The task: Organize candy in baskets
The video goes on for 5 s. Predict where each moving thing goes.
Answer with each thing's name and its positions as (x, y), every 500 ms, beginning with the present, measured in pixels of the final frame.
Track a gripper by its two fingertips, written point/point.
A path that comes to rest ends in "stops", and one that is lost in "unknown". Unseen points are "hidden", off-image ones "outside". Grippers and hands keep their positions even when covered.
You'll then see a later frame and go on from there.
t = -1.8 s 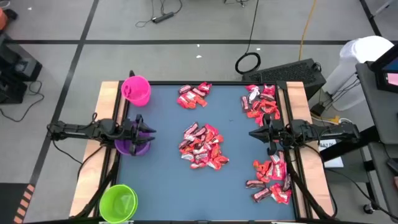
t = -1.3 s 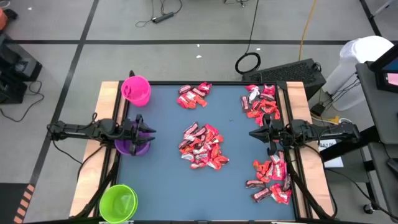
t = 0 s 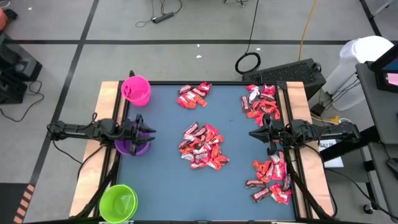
robot's left gripper: (157, 132)/(155, 139) (157, 132)/(155, 139) (156, 130)/(155, 136) (154, 120)/(154, 126) (153, 117)/(153, 124) (153, 118)/(154, 124) stops
robot's right gripper: (249, 134)/(249, 134) (249, 134)/(249, 134) (249, 134)/(249, 133) (249, 133)/(249, 133) (249, 133)/(249, 133) (249, 127)/(249, 126) (243, 123)/(243, 123) (220, 125)/(220, 125) (204, 137)/(206, 130) (196, 142)/(197, 135) (195, 138)/(195, 138)

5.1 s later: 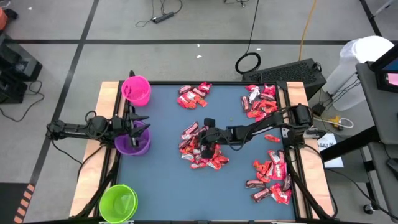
red and white wrapped candy: (193, 138) (190, 128) (187, 126) (187, 127) (187, 126) (166, 95) (152, 82) hidden hidden hidden hidden
robot's left gripper: (150, 118)/(151, 125) (157, 116)/(159, 123) (181, 121)/(182, 128) (187, 125)/(187, 132) (187, 126)/(187, 127) (164, 95)/(165, 96) (148, 86)/(149, 87) (141, 86)/(142, 87) (138, 88)/(140, 89) (147, 96)/(151, 101) (150, 122)/(152, 128)
robot's right gripper: (195, 138)/(195, 137) (192, 125)/(192, 124) (191, 123)/(191, 123) (190, 126)/(190, 126) (190, 125)/(190, 125) (198, 123)/(199, 118) (202, 123)/(203, 119) stops

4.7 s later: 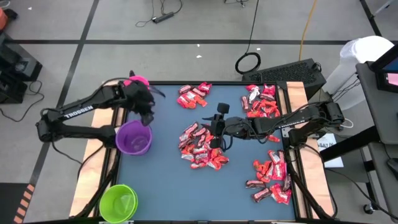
purple basket: (134, 138) (133, 139) (133, 139) (134, 139) (139, 142) (145, 147) (132, 154) (133, 147) (135, 148) stops
robot's left gripper: (151, 109)/(154, 114) (147, 125)/(147, 131) (146, 124)/(145, 131) (148, 125)/(147, 131) (150, 128)/(149, 130) (151, 124)/(151, 124) (151, 124)/(151, 125) (157, 121)/(158, 125) (174, 118)/(176, 125) (182, 125)/(183, 132) (160, 101)/(164, 107)

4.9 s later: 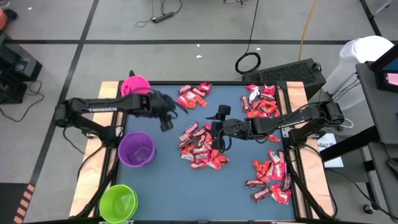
robot's left gripper: (167, 107)/(170, 114) (144, 91)/(149, 96) (140, 90)/(145, 95) (140, 90)/(144, 95) (152, 98)/(156, 103) (177, 105)/(179, 111) (186, 102)/(189, 108) (186, 101)/(187, 107) (188, 105)/(188, 107) (186, 102)/(186, 103) (161, 90)/(161, 90)

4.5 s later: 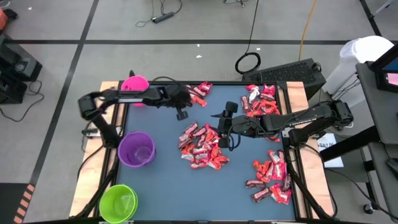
robot's left gripper: (186, 102)/(186, 103) (161, 90)/(161, 90) (139, 88)/(139, 89) (132, 88)/(132, 88) (137, 85)/(142, 90) (166, 88)/(170, 93) (182, 90)/(186, 96) (189, 90)/(193, 96) (186, 93)/(190, 98) (187, 96)/(189, 100) (188, 98)/(189, 100)

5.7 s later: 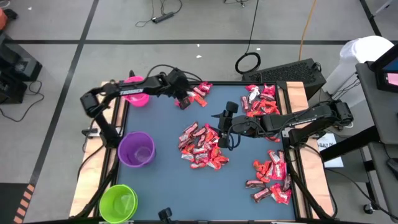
red wrapped candy: (188, 95) (175, 89) (149, 83) hidden hidden hidden hidden hidden hidden hidden hidden
robot's left gripper: (186, 92)/(187, 94) (169, 84)/(170, 86) (143, 77)/(145, 79) (134, 80)/(135, 82) (133, 83)/(135, 84) (137, 81)/(143, 85) (165, 83)/(169, 88) (183, 89)/(187, 94) (190, 91)/(194, 96) (195, 97)/(198, 101) (196, 99)/(199, 102)

